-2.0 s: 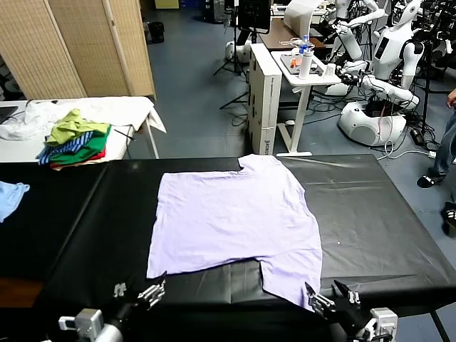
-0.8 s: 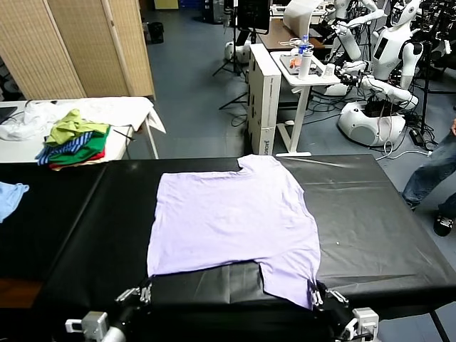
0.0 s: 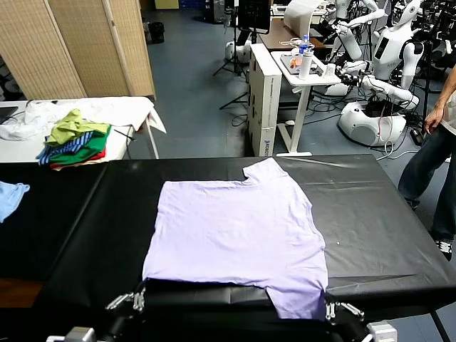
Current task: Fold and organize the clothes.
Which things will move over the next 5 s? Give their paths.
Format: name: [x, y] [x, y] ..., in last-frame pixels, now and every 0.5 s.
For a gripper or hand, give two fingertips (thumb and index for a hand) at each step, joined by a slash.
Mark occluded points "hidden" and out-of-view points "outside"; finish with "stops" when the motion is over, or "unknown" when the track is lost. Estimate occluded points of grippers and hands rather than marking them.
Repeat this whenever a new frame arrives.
lavender T-shirt: [242, 237] [239, 221] [238, 216] [236, 213] [235, 213] [236, 213] [236, 213] [234, 221] [231, 238] [227, 246] [227, 246]
human hand: [432, 129]/[428, 133] [441, 137]/[437, 142] [447, 141]/[444, 145] [450, 138]/[448, 142] [454, 126]/[451, 129] outside outside outside outside outside outside
robot's left gripper: [148, 277]/[151, 277] [150, 253]/[153, 253] [156, 233]/[159, 233] [153, 230]/[155, 230] [144, 232]/[164, 234] [140, 240]/[168, 244] [149, 246]/[160, 246] [147, 252]/[149, 253] [135, 281]/[138, 282] [118, 290]/[136, 292] [104, 253]/[136, 252]
robot's right gripper: [318, 273]/[315, 273] [316, 240]/[313, 240] [306, 221]/[303, 221] [300, 219]/[297, 220] [318, 224]/[290, 229] [322, 241]/[295, 248] [308, 249]/[302, 251] [312, 264]/[309, 264] [314, 283]/[311, 284] [329, 280]/[299, 291] [331, 225]/[301, 232]

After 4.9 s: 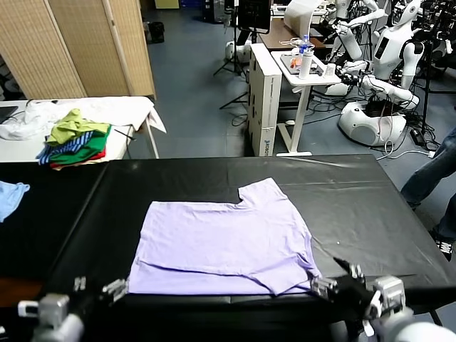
lavender T-shirt: [227, 246] [227, 246] [227, 246] [227, 246] [227, 246] [227, 246] [228, 245] [227, 248] [226, 252] [225, 257] [225, 262]
robot's left gripper: [102, 267]/[135, 268] [122, 210]/[149, 207] [138, 200]/[162, 197] [140, 202]/[163, 199] [141, 201]/[164, 198] [150, 201]/[165, 200] [157, 199]/[160, 199] [150, 198]/[153, 198] [146, 208]/[149, 208] [140, 223]/[143, 224] [138, 246]/[141, 246]
robot's right gripper: [330, 237]/[300, 246] [314, 198]/[288, 204] [302, 185]/[279, 190] [295, 187]/[272, 191] [291, 189]/[270, 193] [284, 192]/[275, 194] [282, 187]/[280, 188] [288, 189]/[286, 189] [297, 207]/[295, 208] [311, 229]/[308, 230] [303, 246]/[301, 247]

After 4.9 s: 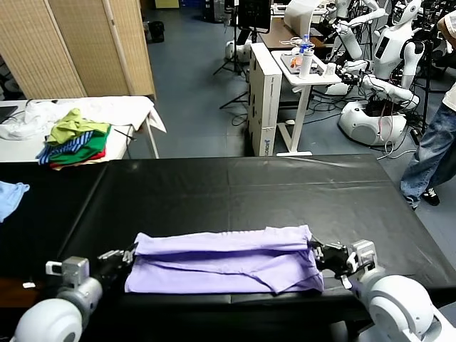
robot's left gripper: [139, 241]/[142, 242] [133, 257]/[136, 258] [111, 266]/[142, 267] [121, 243]/[150, 242] [123, 243]/[151, 241] [134, 246]/[145, 245] [149, 236]/[152, 235] [129, 233]/[156, 232] [125, 251]/[153, 248] [132, 257]/[157, 254] [150, 257]/[153, 256]
robot's right gripper: [304, 244]/[302, 245] [300, 254]/[298, 255] [313, 238]/[287, 248] [321, 224]/[295, 228] [308, 226]/[286, 228] [297, 229]/[293, 229] [303, 221]/[297, 222] [320, 214]/[294, 219] [322, 212]/[295, 216] stops

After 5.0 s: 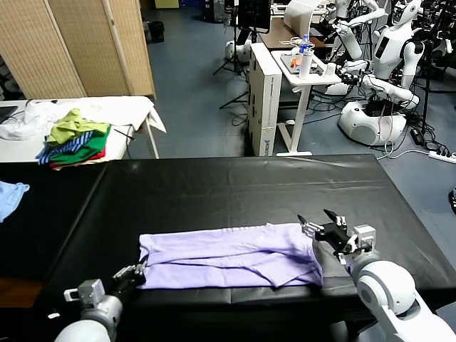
lavender T-shirt: [228, 258] [186, 255] [170, 254] [188, 254] [195, 254] [198, 254] [199, 254] [200, 255] [201, 255] [203, 255] [205, 254]
robot's left gripper: [150, 257]/[153, 256] [120, 247]/[124, 247] [83, 234]/[88, 234] [161, 236]/[165, 236] [199, 238]/[202, 238] [212, 238]/[215, 238] [219, 240]/[223, 240] [226, 244]/[229, 244] [223, 246]/[246, 245] [171, 225]/[199, 223] [149, 231]/[179, 228]
robot's right gripper: [322, 209]/[295, 214] [323, 209]/[295, 213] [323, 212]/[296, 216] [337, 226]/[308, 228] [337, 229]/[308, 232] [334, 230]/[306, 233] [332, 228]/[303, 231] [322, 220]/[294, 225] [309, 217]/[282, 224] [273, 219]/[248, 229] [244, 223]/[220, 233]

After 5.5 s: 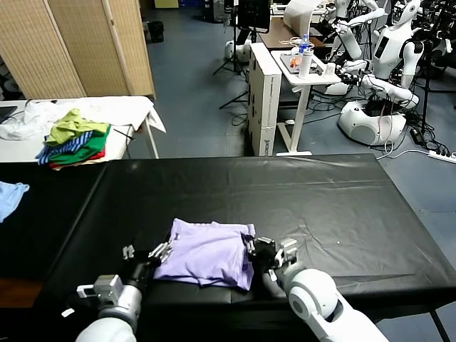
lavender T-shirt: [207, 254] [208, 254] [209, 254] [209, 254] [207, 254] [160, 247] [119, 240] [141, 242] [171, 247] [181, 249] [184, 249]
robot's left gripper: [145, 233]/[174, 231] [146, 229]/[175, 227] [153, 240]/[179, 235] [157, 245]/[181, 239] [170, 248]/[183, 242] [149, 241]/[153, 240] [70, 219]/[75, 219] [137, 227]/[141, 227] [205, 233]/[211, 232] [195, 232]/[222, 229] [174, 231]/[202, 228]
robot's right gripper: [238, 233]/[236, 234] [255, 223]/[235, 230] [279, 213]/[254, 222] [281, 212]/[256, 222] [281, 212]/[255, 221] [285, 210]/[259, 219] [284, 211]/[259, 219] [286, 216]/[260, 223] [279, 220]/[254, 227] [261, 238]/[237, 242] [234, 250]/[218, 253]

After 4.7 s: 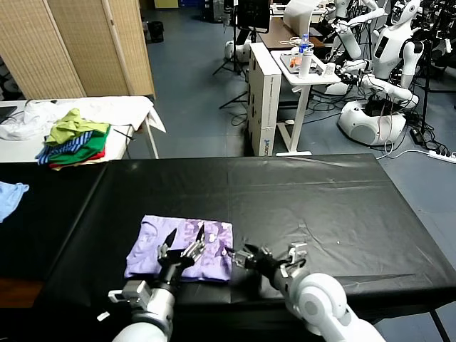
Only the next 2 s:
lavender T-shirt: [181, 249] [186, 248] [223, 244] stops
robot's left gripper: [184, 232]/[211, 229] [168, 230]/[196, 227] [157, 231]/[185, 227] [152, 232]/[181, 228] [136, 251]/[168, 249]
robot's right gripper: [250, 243]/[227, 246] [228, 250]/[224, 251] [260, 239]/[258, 240] [288, 232]/[264, 239] [313, 208]/[285, 218]

